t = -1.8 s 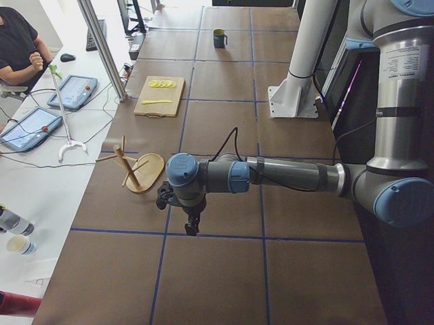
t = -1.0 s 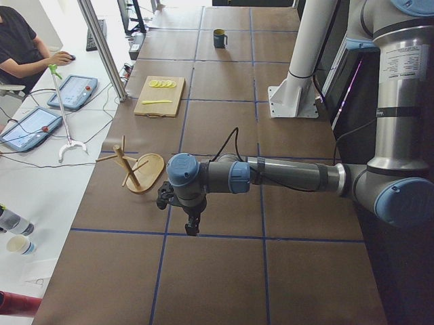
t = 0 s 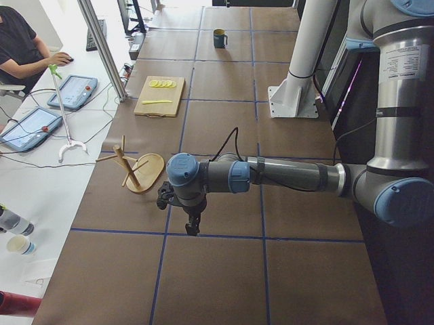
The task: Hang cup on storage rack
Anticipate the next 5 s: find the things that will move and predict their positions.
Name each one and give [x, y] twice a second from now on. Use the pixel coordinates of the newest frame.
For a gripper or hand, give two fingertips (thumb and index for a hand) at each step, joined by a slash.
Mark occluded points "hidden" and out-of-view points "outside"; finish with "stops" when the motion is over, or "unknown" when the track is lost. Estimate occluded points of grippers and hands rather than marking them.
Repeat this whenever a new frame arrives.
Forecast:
dark teal mug with yellow interior: [220, 39] [220, 39] [220, 39] [220, 39] [219, 39] [215, 42] [215, 58] [216, 80] [216, 89] [216, 93] [215, 92]
human hand on the left: [66, 55]/[72, 59] [66, 55]/[72, 59] [66, 55]/[72, 59] [66, 55]/[72, 59] [66, 55]/[72, 59] [66, 54]/[72, 58] [61, 53]/[66, 57] [54, 52]/[58, 55] [52, 54]/[55, 56] [51, 58]/[55, 58] [47, 61]/[51, 62]
robot's right gripper: [227, 10]/[226, 6] [222, 21]/[222, 16] [222, 28]/[221, 23] [219, 33]/[219, 28] [219, 34]/[219, 32] [216, 34]/[216, 34] [214, 52]/[214, 52] [218, 74]/[218, 73] [218, 85]/[218, 84] [218, 86]/[218, 85] [212, 79]/[216, 73]

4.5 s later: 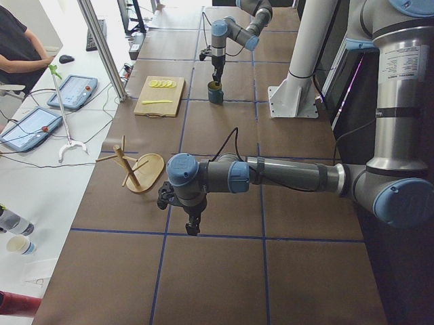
human hand on the left: [52, 58]/[55, 58] [47, 61]/[51, 62] [43, 65]/[48, 66] [39, 66]/[44, 68] [35, 65]/[40, 68] [31, 64]/[36, 67] outside outside outside outside [25, 87]/[30, 94]
human hand on the right: outside outside outside [44, 56]/[51, 59] [44, 56]/[50, 59] [43, 56]/[50, 59] [46, 54]/[52, 57] [50, 52]/[56, 54] [57, 48]/[61, 50] [60, 47]/[64, 47] [60, 47]/[64, 47]
robot's left gripper: [197, 231]/[203, 208] [195, 226]/[202, 203] [197, 203]/[207, 182] [198, 152]/[209, 137] [202, 112]/[214, 102] [208, 105]/[220, 97] [208, 97]/[221, 90] [215, 99]/[227, 93] [217, 98]/[228, 93] [215, 100]/[224, 95] [216, 101]/[223, 97]
robot's right gripper: [218, 86]/[218, 85] [212, 80]/[216, 75] [206, 54]/[212, 50] [206, 38]/[210, 34] [205, 32]/[209, 28] stops

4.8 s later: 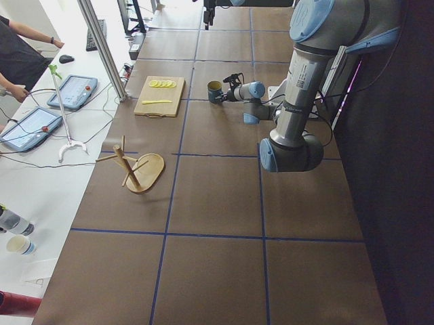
dark teal mug with yellow interior: [215, 92] [215, 92] [215, 91] [215, 91] [206, 85] [188, 85] [163, 92] [150, 100] [139, 109] [127, 118] [124, 124]
robot's left gripper: [215, 100]/[223, 96] [217, 101]/[224, 97] [219, 100]/[224, 98] [220, 99]/[222, 97] [211, 91]/[213, 89] [194, 94]/[196, 91] [177, 98]/[177, 94] [169, 98]/[168, 94] [155, 103]/[153, 99] [142, 114]/[139, 111] [138, 118]/[134, 116]

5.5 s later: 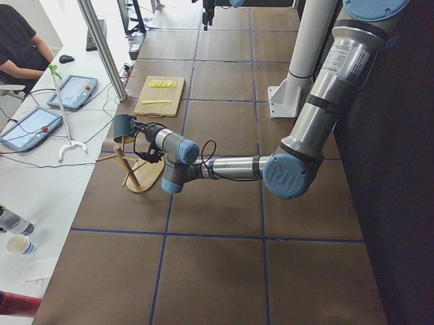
dark teal mug with yellow interior: [124, 129] [125, 135] [126, 141] stops
robot's left gripper: [136, 124]/[132, 122] [135, 134]/[131, 132] [137, 139]/[133, 137] [141, 142]/[132, 139] [152, 152]/[137, 143] [155, 168]/[148, 151] [151, 187]/[151, 166] [144, 213]/[149, 191] [142, 235]/[149, 213] [141, 243]/[150, 221] [159, 241]/[166, 217]
robot's right gripper: [206, 32]/[210, 27] [206, 32]/[210, 27] [205, 32]/[210, 27] [205, 32]/[210, 27] [205, 32]/[210, 27] [206, 32]/[210, 27] [203, 29]/[207, 24] [202, 25]/[205, 19] [203, 18]/[205, 12] [207, 13]/[207, 7] [210, 12]/[210, 6]

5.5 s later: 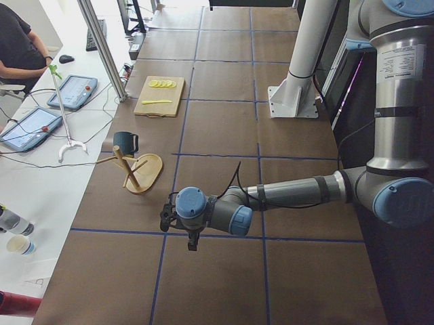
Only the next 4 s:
robot's left gripper: [192, 244]/[195, 221] [201, 238]/[205, 215] [208, 229]/[211, 205] [207, 223]/[210, 199] [207, 223]/[210, 199] [205, 231]/[209, 207] [206, 234]/[210, 210] [204, 230]/[208, 206] [203, 227]/[207, 204]
robot's right gripper: [211, 12]/[211, 6] [212, 12]/[211, 6] [213, 9]/[212, 3] [217, 5]/outside stops

